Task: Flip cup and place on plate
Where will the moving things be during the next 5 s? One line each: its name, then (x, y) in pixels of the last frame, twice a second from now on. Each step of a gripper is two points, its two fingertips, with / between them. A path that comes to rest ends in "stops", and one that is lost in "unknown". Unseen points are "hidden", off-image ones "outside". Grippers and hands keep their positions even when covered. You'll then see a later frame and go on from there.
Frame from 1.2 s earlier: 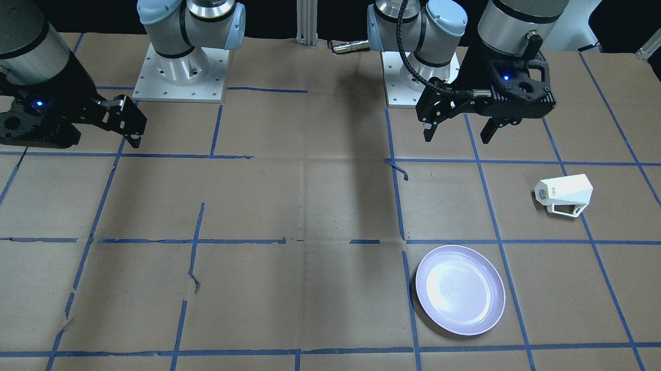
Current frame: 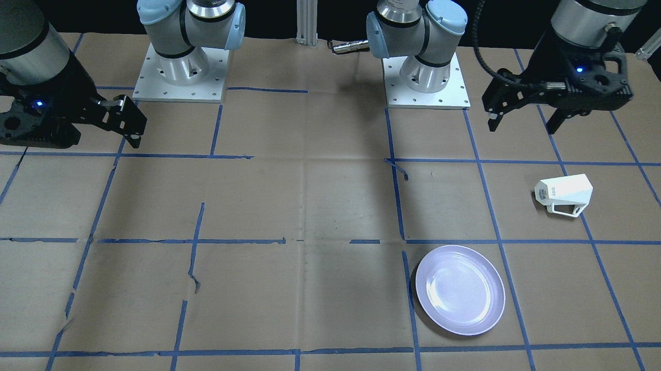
white angular cup: (564, 193) (564, 193) (564, 193) (564, 193) (564, 193) (564, 193) (564, 192) (566, 190) (577, 184) (564, 192) (523, 235)
robot's left gripper: (571, 127)/(519, 125) (636, 119)/(591, 117) (660, 133)/(628, 131) (645, 168)/(625, 160) (613, 190)/(600, 177) (589, 193)/(583, 178) (578, 190)/(575, 177) (580, 184)/(579, 182) (592, 174)/(592, 173) (556, 187)/(555, 186) (508, 228)/(506, 227)

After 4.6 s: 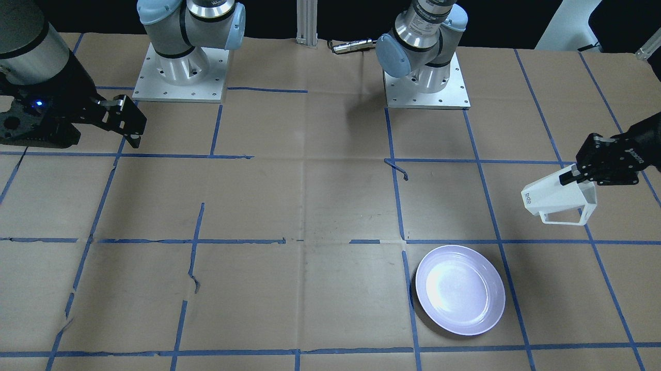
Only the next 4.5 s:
white angular cup: (559, 196) (509, 251) (492, 264) (477, 274) (468, 280) (468, 277) (470, 272) stops
robot's left gripper: (541, 198)/(539, 197) (497, 238)/(495, 237) (467, 255)/(465, 254) (453, 264)/(451, 263) (456, 265)/(454, 265) (468, 268)/(444, 259) (475, 232)/(433, 225) (474, 161)/(423, 158) (475, 135)/(424, 133) (475, 134)/(424, 131)

